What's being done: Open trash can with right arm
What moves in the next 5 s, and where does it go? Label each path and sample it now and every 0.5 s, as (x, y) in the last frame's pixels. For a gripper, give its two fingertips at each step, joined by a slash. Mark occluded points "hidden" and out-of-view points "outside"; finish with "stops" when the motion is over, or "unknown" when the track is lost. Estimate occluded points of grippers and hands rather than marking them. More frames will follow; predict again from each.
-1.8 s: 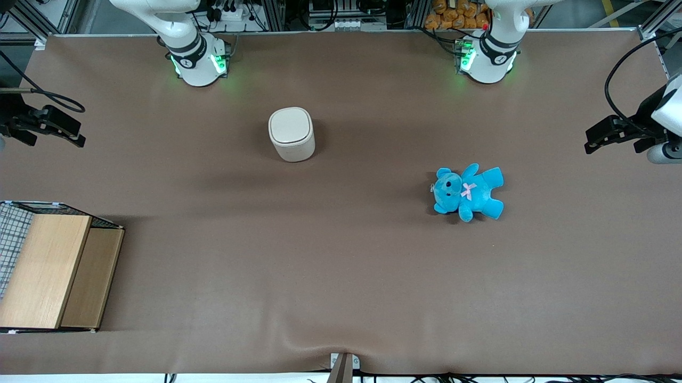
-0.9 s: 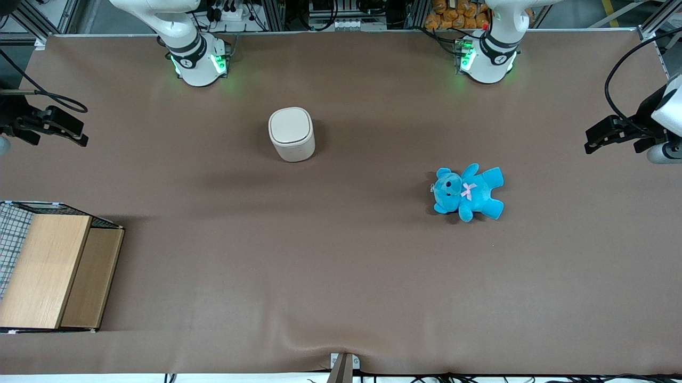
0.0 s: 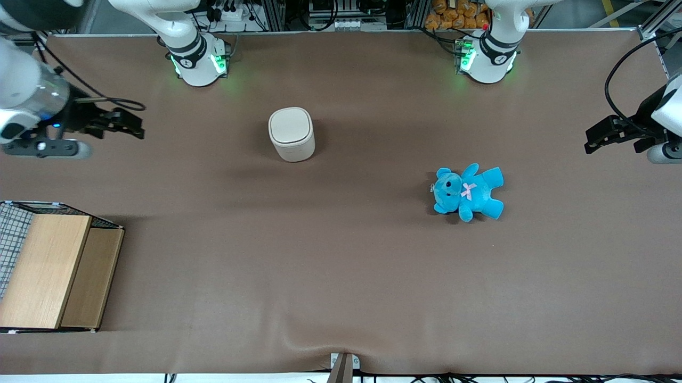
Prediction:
gripper: (106, 134)/(143, 134) (166, 126)/(181, 124) (223, 124)/(224, 124) (253, 122)/(253, 122) (268, 120)/(268, 120) (268, 127)/(269, 127) (273, 127)/(273, 127) (275, 128)/(275, 128) (276, 130)/(276, 130) (276, 129)/(276, 129) (278, 124)/(279, 124)

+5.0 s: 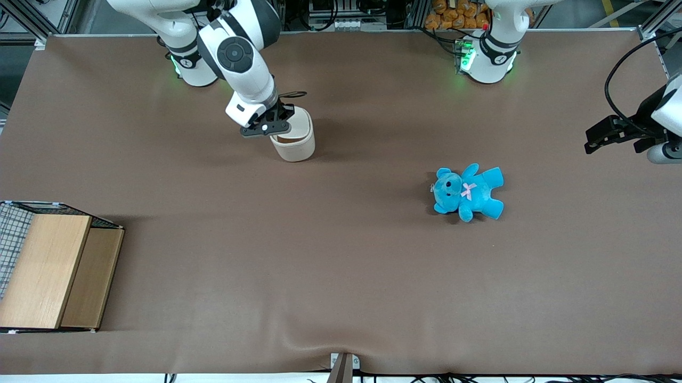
gripper: (278, 124)/(278, 124) (291, 110)/(292, 110) (269, 107)/(293, 106) (203, 119)/(237, 127) (180, 127)/(219, 130) (137, 133)/(176, 138) (107, 133)/(147, 141) (64, 128)/(104, 135) (39, 117)/(78, 125) (30, 116)/(70, 124) (25, 120)/(71, 125)

